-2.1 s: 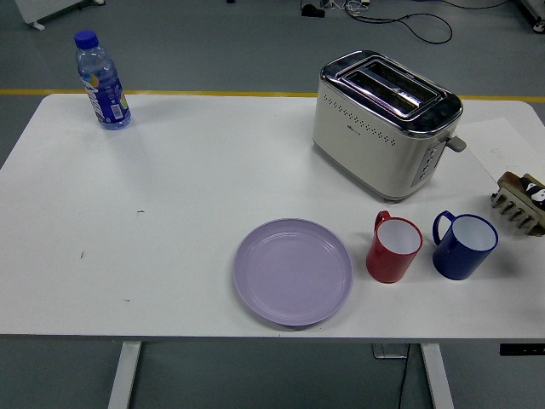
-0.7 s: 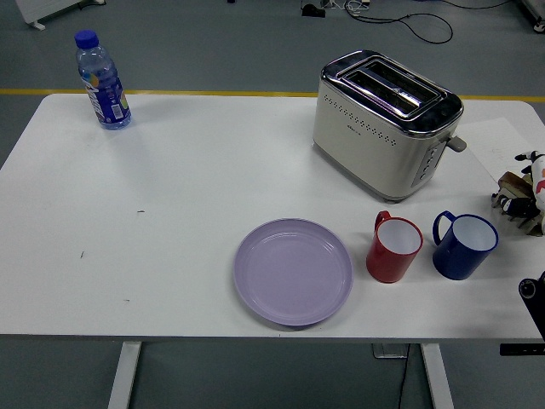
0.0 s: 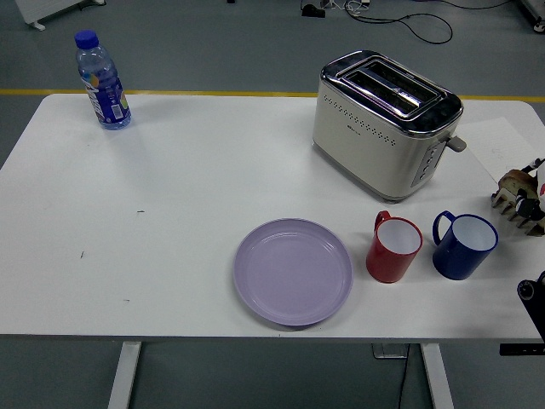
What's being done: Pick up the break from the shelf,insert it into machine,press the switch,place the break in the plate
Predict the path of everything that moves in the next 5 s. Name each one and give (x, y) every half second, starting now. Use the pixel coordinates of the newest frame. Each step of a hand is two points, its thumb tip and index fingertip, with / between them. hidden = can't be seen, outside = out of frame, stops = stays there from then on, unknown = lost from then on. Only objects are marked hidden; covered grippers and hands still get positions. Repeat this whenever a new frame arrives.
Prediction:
slice of bread: (524, 201) (529, 180) (532, 113) (491, 55) (432, 33) (399, 43) (395, 55) (397, 61) (398, 69) (395, 75) (384, 96)
five-fingered robot hand: (520, 192)/(522, 172) (540, 163)/(543, 145) (543, 90)/(543, 75) (505, 27)/(512, 14) (447, 3)/(455, 0) (408, 10)/(416, 2) (402, 24)/(408, 7) (404, 32)/(407, 12) (406, 39)/(407, 18) (401, 46)/(402, 16) (398, 55)/(410, 3)

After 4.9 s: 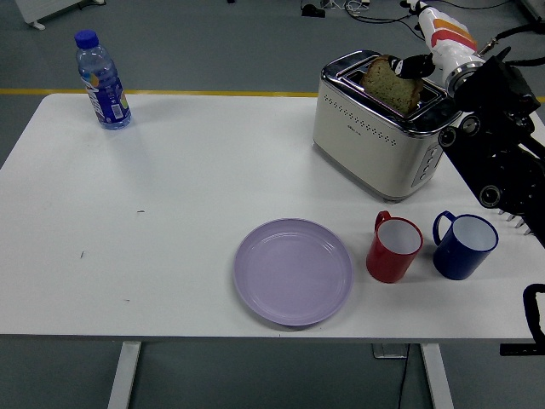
slice of bread: (386, 95) (377, 99) (377, 99) (377, 99) (377, 99) (377, 99) (377, 100) (376, 105) (375, 108) (377, 102) (377, 101)
gray toaster lever: hidden (456, 144) (456, 144) (456, 144) (456, 144) (456, 144) (456, 146) (451, 152) (451, 155) (455, 148) (456, 147)
five-fingered robot hand: (392, 60)/(402, 3) (424, 36)/(440, 0) (476, 58)/(482, 16) (487, 101)/(477, 84) (480, 130)/(470, 116) (470, 151)/(460, 140) (467, 155)/(456, 144) (462, 161)/(453, 151) (463, 163)/(453, 153) (488, 148)/(480, 137) (498, 109)/(497, 85)

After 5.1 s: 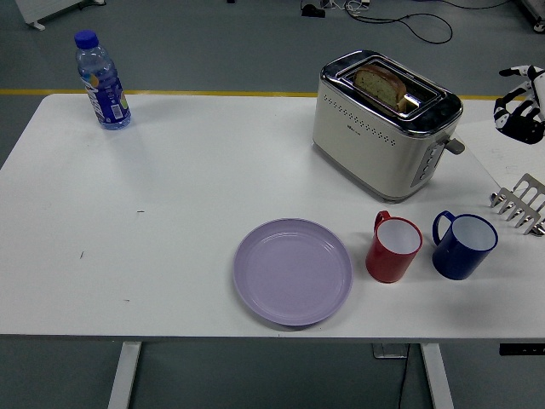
slice of bread: (377, 101) (377, 101) (377, 101) (377, 101) (377, 101) (377, 101) (377, 101) (378, 100) (380, 96) (382, 88) (391, 56)
five-fingered robot hand: (499, 101)/(500, 73) (455, 71)/(485, 27) (400, 47)/(427, 4) (359, 72)/(366, 22) (346, 91)/(353, 50) (353, 96)/(361, 59) (356, 96)/(368, 63) (368, 92)/(379, 63) (375, 87)/(384, 61) (380, 70)/(386, 49) (392, 33)/(401, 16)

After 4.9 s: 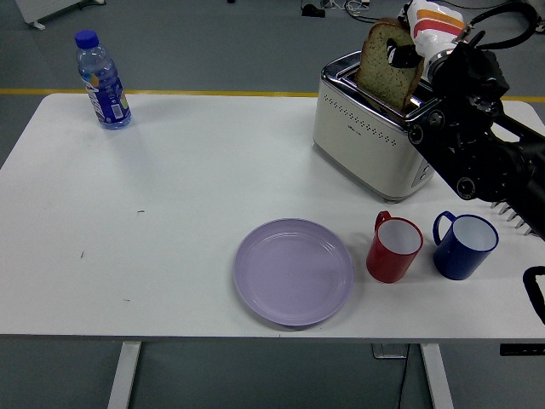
slice of bread: (390, 66) (394, 17) (325, 51) (280, 161) (283, 238) (282, 254) (289, 246) (294, 244) (295, 249) stops
five-fingered robot hand: (390, 42)/(399, 20) (400, 0)/(409, 0) (341, 16)/(364, 0) (294, 132)/(305, 111) (292, 210)/(301, 191) (289, 227)/(298, 207) (290, 222)/(296, 199) (289, 224)/(284, 180) (274, 206)/(272, 152) (288, 135)/(278, 75) (471, 43)/(502, 7)

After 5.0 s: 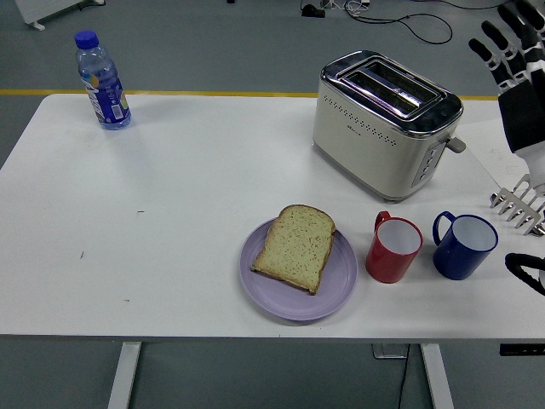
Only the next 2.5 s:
robot's right hand: (510, 19) outside outside outside outside outside

